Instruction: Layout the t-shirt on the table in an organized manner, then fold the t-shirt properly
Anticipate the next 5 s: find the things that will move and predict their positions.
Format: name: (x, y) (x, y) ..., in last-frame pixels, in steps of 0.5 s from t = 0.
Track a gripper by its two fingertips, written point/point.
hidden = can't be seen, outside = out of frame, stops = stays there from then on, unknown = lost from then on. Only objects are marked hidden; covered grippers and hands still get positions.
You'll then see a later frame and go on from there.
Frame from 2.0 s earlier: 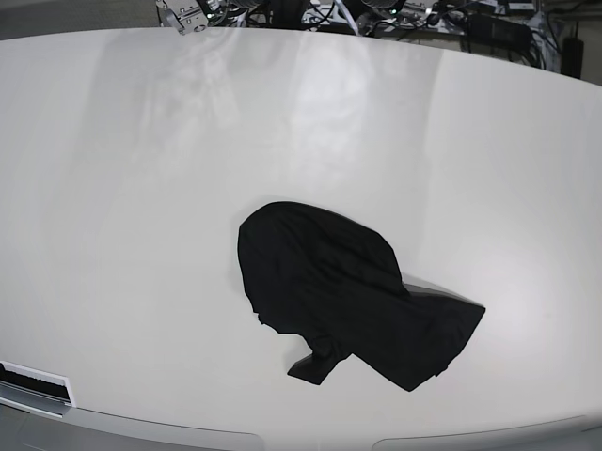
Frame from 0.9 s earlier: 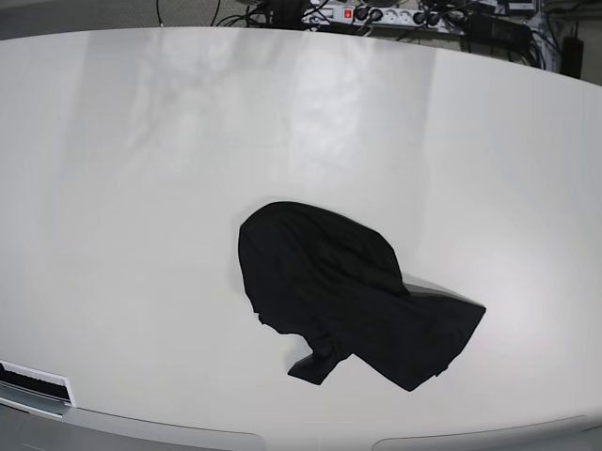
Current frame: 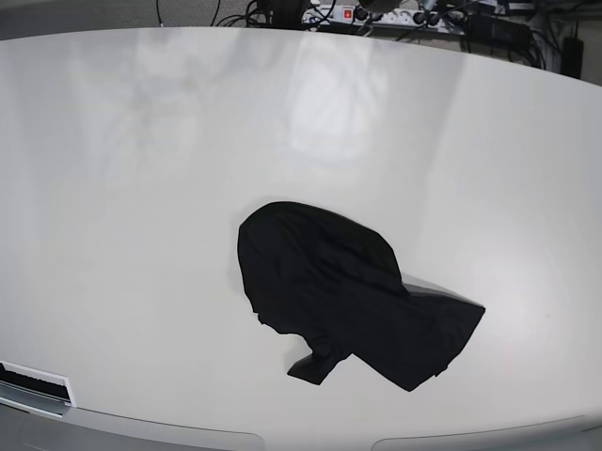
black t-shirt: (349, 295) (349, 295) (349, 295) (349, 295) (351, 292) (352, 290) (354, 263) (355, 226) (359, 219) (360, 215) (353, 209)
robot's left gripper: outside (467, 114)/(467, 114) (475, 130)/(474, 130) (464, 121)/(464, 121) (472, 128)/(472, 128) (466, 134)/(466, 134) (468, 135)/(468, 135) (468, 135)/(468, 135) (468, 131)/(468, 130) (463, 134)/(433, 113) (458, 129)/(428, 108)
robot's right gripper: outside (152, 84)/(151, 85) (234, 208)/(232, 209) (267, 272)/(239, 285) (264, 269)/(236, 273) (282, 257)/(279, 258) (336, 201)/(333, 204) (431, 111)/(420, 132) (331, 232)/(298, 255) (326, 196)/(301, 213) (297, 240)/(295, 242)

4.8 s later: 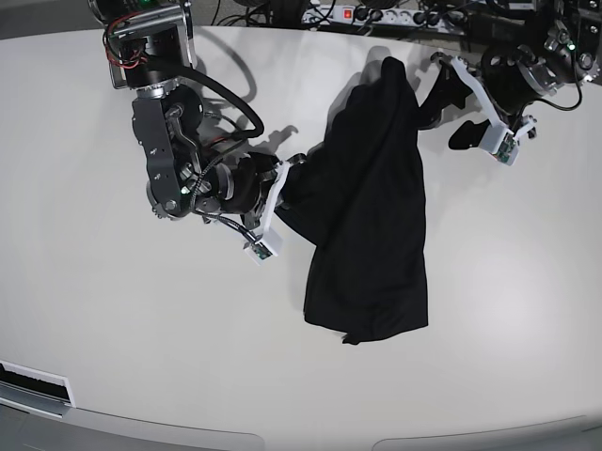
black t-shirt: (360, 214) (342, 201) (311, 202) (283, 212) (278, 228) (333, 241) (367, 243) (365, 233) (365, 233) (365, 233) (359, 242)
robot's left gripper: (457, 132)/(427, 111) (458, 116)/(428, 95) (432, 121)/(402, 100) (369, 139)/(342, 118) (367, 170)/(365, 168) (510, 259)/(508, 257) (552, 304)/(550, 302) (560, 262)/(535, 245) (494, 152)/(473, 130) (478, 153)/(448, 149) (468, 163)/(460, 163)
robot's right gripper: (300, 199)/(298, 201) (238, 259)/(235, 260) (173, 267)/(169, 268) (185, 242)/(182, 243) (164, 241)/(161, 242) (145, 237)/(141, 239) (146, 247)/(143, 248) stops

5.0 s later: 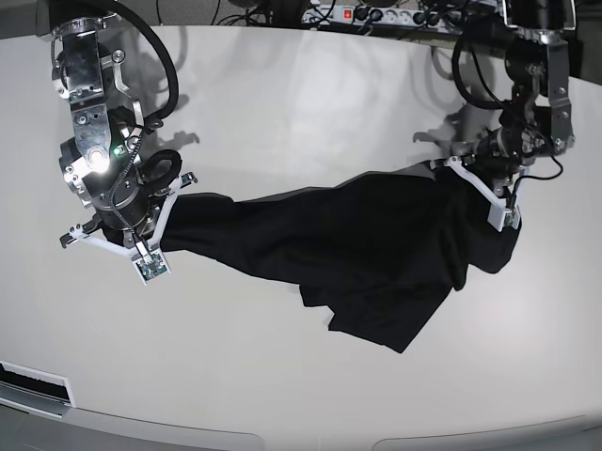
black t-shirt: (359, 242) (355, 243) (352, 252) (350, 261) (340, 266) (340, 270) (339, 258) (330, 258) (322, 258) stops
robot's left gripper: (468, 163)/(460, 163) (570, 258)/(568, 257) outside outside outside outside outside outside outside outside outside
robot's right gripper: (147, 245)/(144, 247) (131, 261)/(128, 262) (80, 268)/(77, 268) (135, 234)/(133, 236) (91, 302)/(89, 303) (89, 289)/(86, 290) (100, 217)/(98, 219) (68, 253)/(40, 264) (150, 202)/(127, 223) (157, 190)/(134, 205) (168, 199)/(146, 215)

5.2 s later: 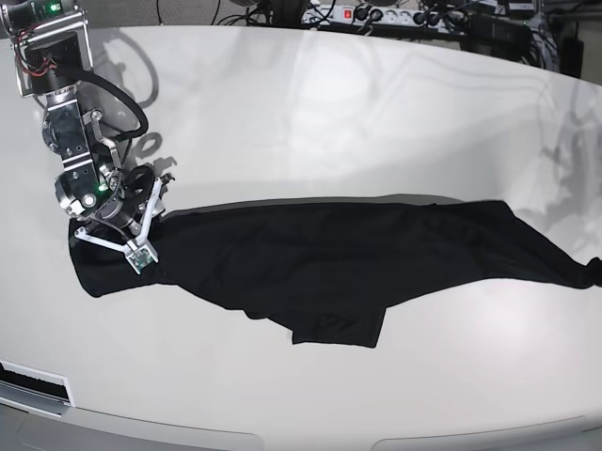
black t-shirt: (318, 259) (323, 258) (328, 256) (320, 255) (309, 243) (309, 242) (311, 240) stops
robot's left gripper: outside outside outside outside outside outside (600, 181)/(590, 188) (569, 185)/(552, 190) (527, 199)/(524, 198) (573, 257)/(573, 257) (539, 202)/(519, 200)
robot's right gripper: (154, 213)/(131, 228) (127, 220)/(125, 221) (105, 250)/(102, 252) (72, 264)/(70, 266) (85, 261)/(82, 263) (106, 259)/(104, 261) (130, 255)/(127, 257) (129, 250)/(126, 252) (128, 251)/(125, 253) (128, 246)/(125, 247) (129, 245)/(126, 246)

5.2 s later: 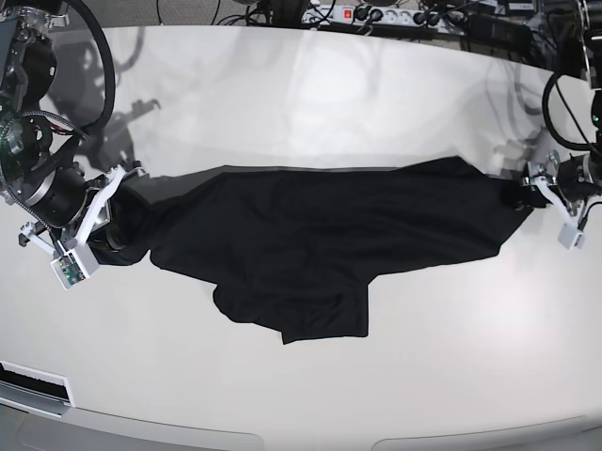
black t-shirt: (312, 239) (318, 251) (323, 263) (314, 298) (304, 334) (317, 320) (330, 279) (328, 249) (325, 238) (325, 235) (316, 235)
robot's left gripper: (532, 201)/(512, 199) (522, 204)/(521, 204) (564, 309)/(564, 309) outside (599, 423)/(598, 423) outside (578, 347)/(577, 347) (563, 351)/(562, 351) (562, 352)/(561, 352) (554, 326)/(553, 326) (551, 315)/(550, 315)
robot's right gripper: (129, 245)/(126, 246) (129, 245)/(126, 246) (114, 256)/(111, 258) (53, 351)/(50, 352) (41, 366)/(39, 367) (38, 365)/(36, 366) (139, 208)/(138, 211) (221, 98)/(220, 100) (231, 154)/(206, 179) (236, 224)/(211, 234) (228, 208)/(226, 209)

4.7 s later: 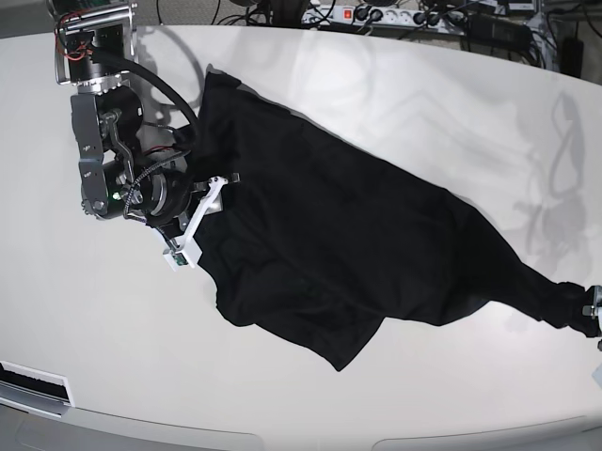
black t-shirt: (325, 234) (308, 236) (299, 235) (298, 231) (297, 228) (291, 229) (287, 226) (289, 220) (294, 215) stops
robot's left gripper: (552, 314)/(551, 313) (552, 313)/(551, 313) (551, 310)/(550, 310) (550, 309)/(549, 308) (550, 309)/(549, 309) (550, 309)/(549, 309) (552, 303)/(551, 302) (549, 209)/(537, 207) (577, 240)/(567, 241) (600, 227)/(592, 232) (593, 215)/(588, 217)
robot's right gripper: (237, 203)/(214, 210) (195, 242)/(193, 243) (153, 208)/(152, 209) (159, 212)/(137, 214) (166, 210)/(165, 210) (90, 207)/(89, 207) (85, 164)/(84, 164) (90, 169)/(89, 169) (100, 174)/(99, 174) (88, 189)/(85, 190) (98, 211)/(82, 220)

